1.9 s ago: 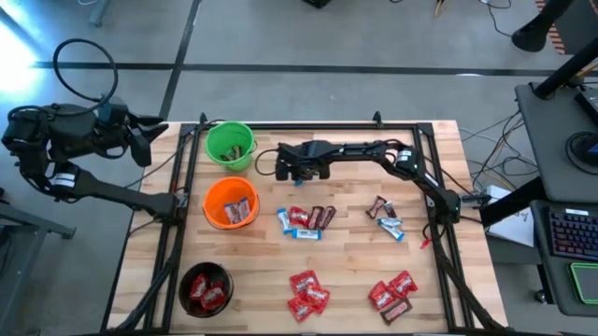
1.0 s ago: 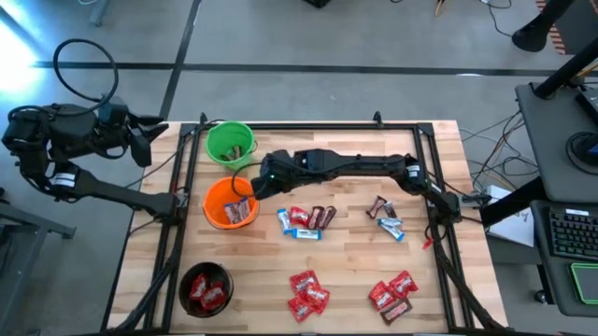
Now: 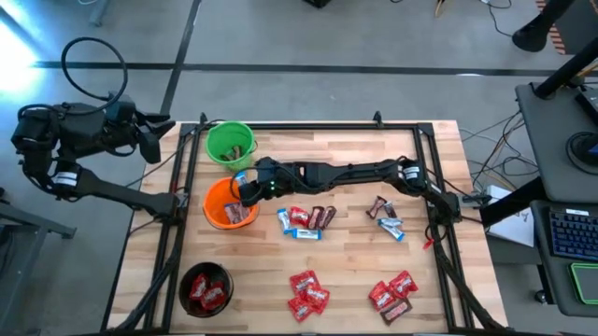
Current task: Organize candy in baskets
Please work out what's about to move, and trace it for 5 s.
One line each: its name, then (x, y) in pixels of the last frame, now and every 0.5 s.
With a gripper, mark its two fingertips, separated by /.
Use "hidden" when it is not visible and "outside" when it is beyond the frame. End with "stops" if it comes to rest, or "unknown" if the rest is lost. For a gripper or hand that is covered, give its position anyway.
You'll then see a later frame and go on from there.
blue and white candy bar: (243, 181) (243, 192) (243, 202) stops
robot's left gripper: (173, 118)/(178, 123) (174, 118)/(178, 123) (173, 120)/(178, 125) (187, 143)/(191, 148) (202, 148)/(205, 153) (189, 131)/(193, 136) (182, 121)/(187, 126) (169, 110)/(174, 115) stops
robot's right gripper: (244, 191)/(244, 190) (240, 196)/(244, 194) (246, 197)/(252, 195) (318, 204)/(325, 200) (332, 208)/(340, 206) (359, 208)/(367, 209) (376, 207)/(384, 210) (375, 208)/(381, 213) (374, 201)/(380, 206) (369, 202)/(375, 206) (371, 204)/(373, 205)

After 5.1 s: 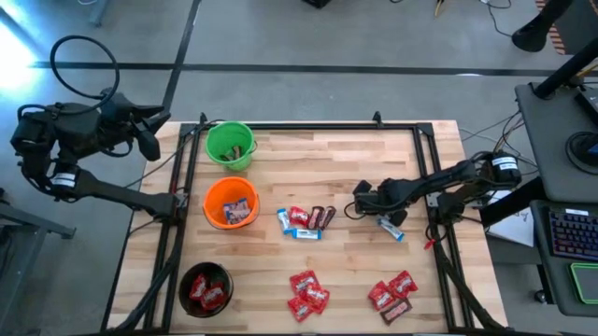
robot's left gripper: (168, 109)/(173, 115) (168, 109)/(173, 115) (166, 113)/(171, 118) (175, 121)/(179, 127) (202, 134)/(205, 139) (220, 138)/(223, 143) (228, 143)/(232, 148) (236, 142)/(241, 149) (237, 140)/(243, 149) (245, 140)/(252, 150) (249, 142)/(252, 146)
robot's right gripper: (371, 204)/(372, 205) (343, 174)/(344, 175) (310, 137)/(312, 137) (270, 128)/(271, 128) (262, 126)/(263, 126) (251, 125)/(252, 124) (245, 124)/(246, 123) (244, 129)/(245, 129) stops

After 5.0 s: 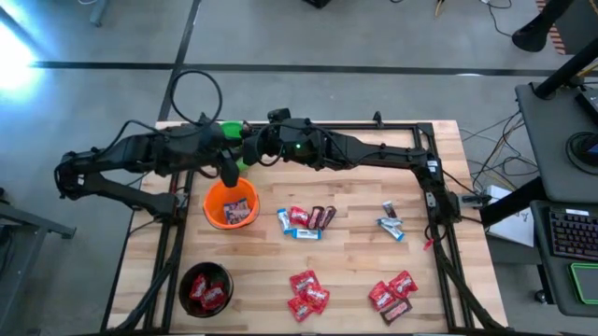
brown chocolate bar: (246, 132) (246, 132) (246, 133) (246, 130) (246, 128) (245, 128) (245, 130) (244, 129) (237, 126) (224, 125) (214, 125)
robot's left gripper: (249, 142)/(252, 146) (246, 143)/(246, 143) (247, 144)/(247, 144) (243, 136)/(249, 145) (251, 139)/(256, 147) (249, 140)/(249, 140) (248, 140)/(248, 140) (247, 140)/(247, 140) (237, 126)/(237, 126) (213, 120)/(213, 120) (217, 138)/(217, 138)
robot's right gripper: (243, 133)/(244, 133) (242, 134)/(243, 133) (242, 134)/(244, 133) (241, 130)/(243, 129) (241, 129)/(242, 128) (241, 129)/(242, 128) (238, 133)/(243, 130) (237, 132)/(247, 127) (240, 126)/(251, 120) (252, 134)/(263, 128) (275, 141)/(287, 137)

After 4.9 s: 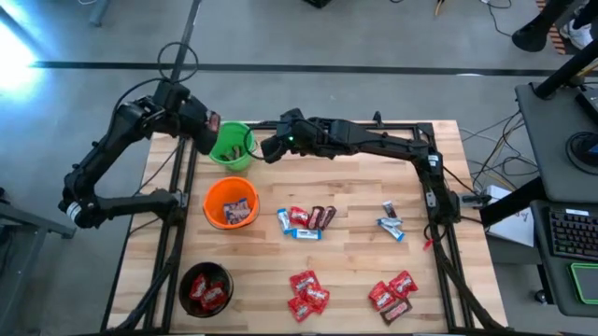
brown chocolate bar: (213, 124) (221, 133) (234, 151) stops
brown chocolate bar: (327, 217) (327, 217) (327, 217) (327, 217) (327, 217) (327, 217) hidden hidden hidden (310, 198) (288, 179)
robot's left gripper: (214, 133)/(214, 133) (220, 134)/(220, 134) (220, 133)/(226, 138) (221, 127)/(225, 132) (203, 116)/(210, 122) (194, 109)/(201, 116) (192, 109)/(200, 115) (192, 109)/(200, 116) (192, 109)/(200, 115) (213, 132)/(216, 139) (218, 132)/(220, 136)
robot's right gripper: (272, 140)/(284, 135) (283, 144)/(295, 138) (294, 150)/(305, 143) (320, 171)/(333, 166) (327, 200)/(340, 201) (319, 213)/(331, 216) (322, 219)/(334, 223) (321, 220)/(332, 225) (329, 222)/(330, 223) (310, 205)/(311, 205) (286, 182)/(287, 181)

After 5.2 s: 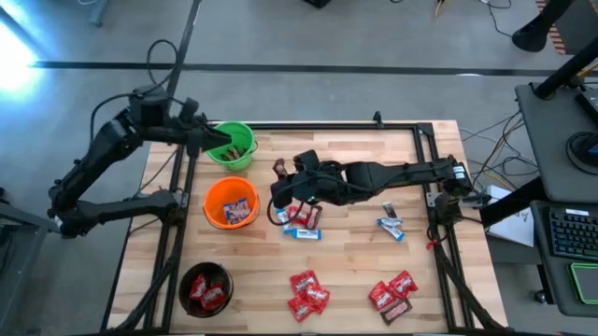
brown chocolate bar: (281, 171) (278, 156) (279, 149) (279, 142) (279, 141) (278, 141) (280, 140) stops
robot's left gripper: (230, 138)/(231, 141) (254, 144)/(253, 147) (271, 143)/(270, 146) (277, 141)/(276, 144) (277, 141)/(276, 144) (277, 140)/(276, 144) (277, 139)/(276, 142) (284, 140)/(284, 141) (284, 143)/(284, 143) (284, 144)/(284, 144) (282, 138)/(282, 138)
robot's right gripper: (282, 176)/(283, 176) (279, 162)/(280, 162) (278, 151)/(279, 151) (278, 149)/(279, 149) (277, 150)/(278, 150) (277, 147)/(277, 147) (275, 145)/(276, 145) (276, 146)/(277, 145) (277, 147)/(277, 146) (275, 149)/(282, 145) (273, 149)/(285, 143)

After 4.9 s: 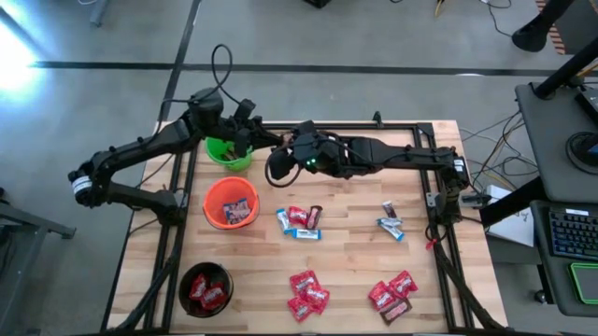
brown chocolate bar: (285, 143) (278, 132) (263, 138) (247, 145) (231, 152) stops
robot's left gripper: (283, 141)/(283, 141) (278, 127)/(278, 127) (260, 117)/(260, 117) (234, 123)/(234, 123) (218, 128)/(224, 131) (236, 145)/(239, 148) (226, 142)/(229, 145) (225, 140)/(228, 144) stops
robot's right gripper: (273, 149)/(285, 144) (273, 150)/(284, 144) (274, 151)/(285, 145) (287, 157)/(299, 152) (299, 165)/(311, 160) (310, 198)/(323, 195) (310, 210)/(322, 206) (308, 204)/(320, 207) (313, 211)/(324, 214) (310, 214)/(321, 218) (315, 218)/(325, 221)

